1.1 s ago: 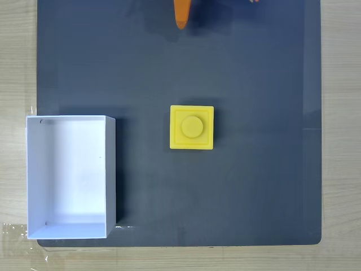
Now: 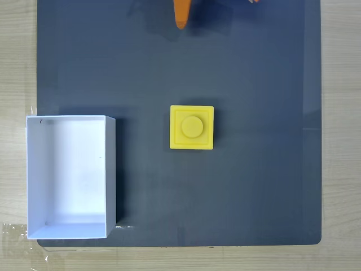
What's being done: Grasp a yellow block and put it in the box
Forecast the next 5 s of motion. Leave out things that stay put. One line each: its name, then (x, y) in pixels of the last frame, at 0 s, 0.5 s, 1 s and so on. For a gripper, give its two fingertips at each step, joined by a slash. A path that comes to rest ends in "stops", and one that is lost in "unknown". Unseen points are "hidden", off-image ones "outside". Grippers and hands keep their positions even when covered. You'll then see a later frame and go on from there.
yellow block: (192, 128) (192, 128) (192, 128) (192, 128) (192, 127) (191, 125) (195, 130) (137, 175) (35, 210) (43, 193) (55, 184)
gripper: (185, 32)/(185, 33) (186, 39)/(186, 39) (187, 77)/(188, 79) (186, 81)/(198, 129) (185, 101)/(199, 157) (189, 111)/(203, 160) (189, 115)/(197, 141) (179, 173)/(189, 210) (28, 191)/(6, 230) (55, 181)/(40, 213) (65, 173)/(55, 202)

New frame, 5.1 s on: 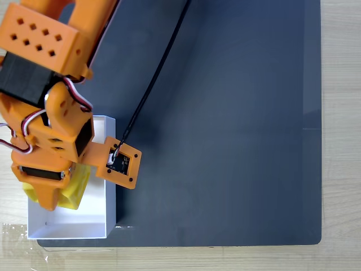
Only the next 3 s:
yellow block: (58, 182) (59, 191) (64, 198) stops
gripper: (66, 172)/(57, 202) (68, 169)/(54, 219) (74, 181)/(61, 237) (126, 146)/(127, 149) (195, 43)/(195, 43) (190, 33)/(190, 34) (189, 33)/(190, 33)

